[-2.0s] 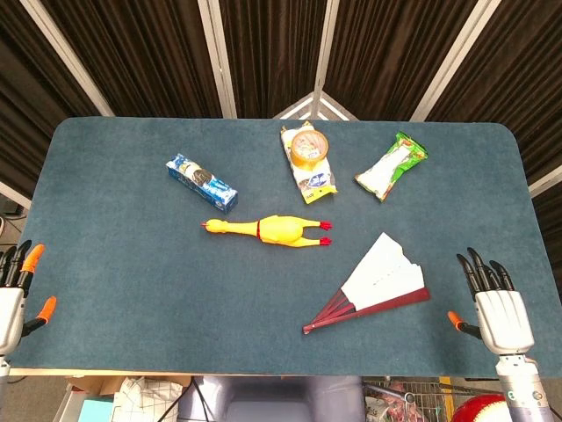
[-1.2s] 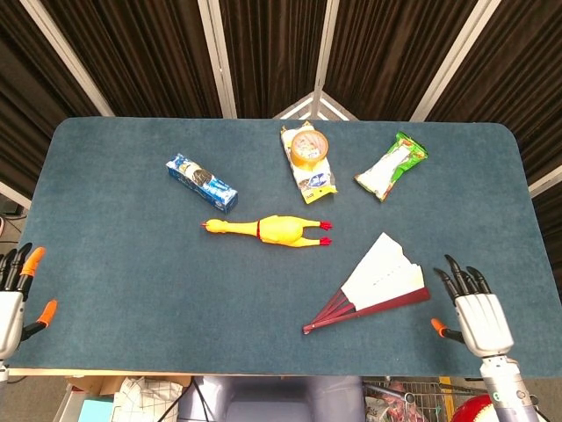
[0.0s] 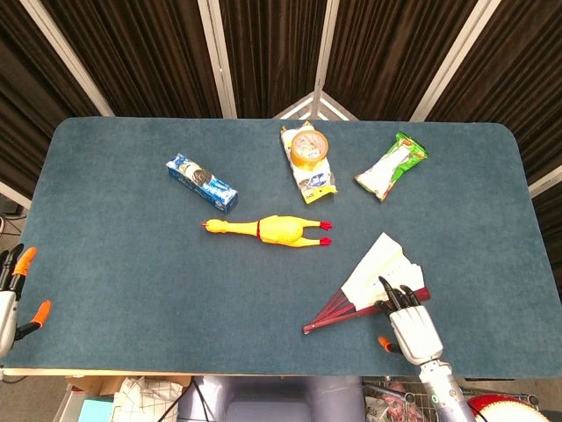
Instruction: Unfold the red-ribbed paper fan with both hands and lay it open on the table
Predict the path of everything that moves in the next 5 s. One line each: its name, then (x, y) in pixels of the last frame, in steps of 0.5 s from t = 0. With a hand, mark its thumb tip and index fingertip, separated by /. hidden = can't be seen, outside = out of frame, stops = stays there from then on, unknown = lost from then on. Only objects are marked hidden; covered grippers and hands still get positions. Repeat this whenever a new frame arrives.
red-ribbed paper folding fan: (376, 284) (376, 284) (376, 284) (376, 284) (375, 283) (375, 282) (375, 280) (381, 271) (368, 258) (355, 236) (299, 236)
left robot hand: (48, 302)/(34, 249) (47, 302)/(33, 248) (50, 302)/(37, 248) (51, 302)/(39, 248) (52, 302)/(40, 249) (54, 302)/(42, 249) (55, 303)/(44, 250) (56, 303)/(45, 250) (59, 303)/(49, 250) (68, 301)/(60, 248) (83, 288)/(71, 234)
right robot hand: (380, 338)/(376, 304) (380, 329)/(376, 297) (378, 325)/(374, 298) (374, 322)/(372, 297) (371, 314)/(370, 295) (370, 310)/(372, 297) (371, 305)/(373, 294) (373, 292)/(374, 282) (366, 266)/(367, 258) (349, 241)/(351, 233) (298, 241)/(299, 231)

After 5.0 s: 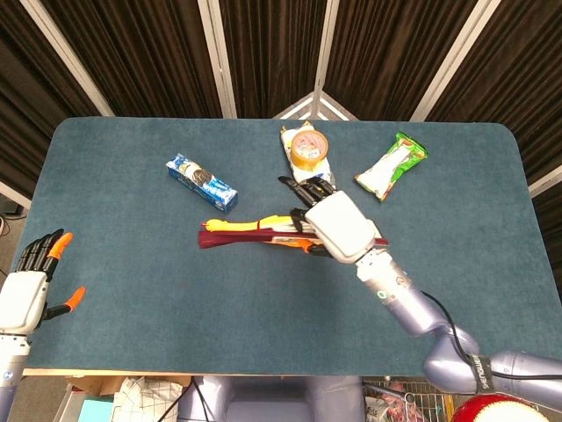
red-ribbed paper folding fan: (299, 236) (245, 259) (207, 276) (170, 294) (162, 306) (175, 294) (182, 289) (186, 291) (189, 291) (191, 282) (212, 262)
left robot hand: (83, 288)/(71, 234) (114, 280)/(104, 224) (143, 285)/(136, 224) (167, 296)/(164, 236) (191, 297)/(195, 249) (195, 296)/(197, 262) (195, 292)/(202, 258) (201, 289)/(208, 260) (203, 285)/(210, 261) (197, 278)/(202, 261) (180, 266)/(185, 254)
right robot hand: (298, 241)/(299, 231) (247, 263)/(249, 253) (214, 279)/(216, 268) (181, 299)/(183, 288) (174, 313)/(176, 302) (185, 302)/(188, 290) (194, 296)/(197, 286) (197, 298)/(200, 286) (200, 298)/(202, 287) (211, 291)/(213, 280) (238, 266)/(240, 256)

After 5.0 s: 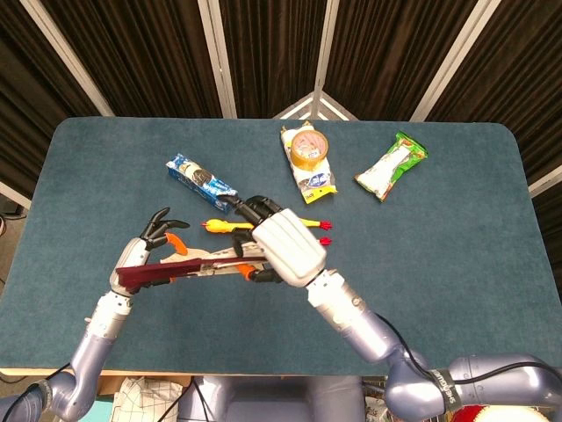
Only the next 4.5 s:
red-ribbed paper folding fan: (212, 262) (247, 239) (262, 225) (279, 215) (289, 212) (320, 221) (348, 230) (352, 253) (350, 243) (342, 245)
left robot hand: (180, 266)/(185, 254) (166, 259)/(169, 248) (150, 251)/(152, 242) (151, 250)/(153, 241) (157, 251)/(159, 237) (158, 255)/(160, 220) (126, 271)/(126, 228) (106, 283)/(104, 238) (107, 286)/(106, 241) (112, 289)/(112, 244)
right robot hand: (238, 266)/(240, 256) (281, 237)/(283, 226) (323, 225)/(324, 215) (351, 221)/(353, 211) (368, 228)/(369, 215) (388, 245)/(382, 219) (416, 259)/(409, 232) (421, 293)/(411, 261) (415, 269)/(400, 229) (429, 250)/(410, 211)

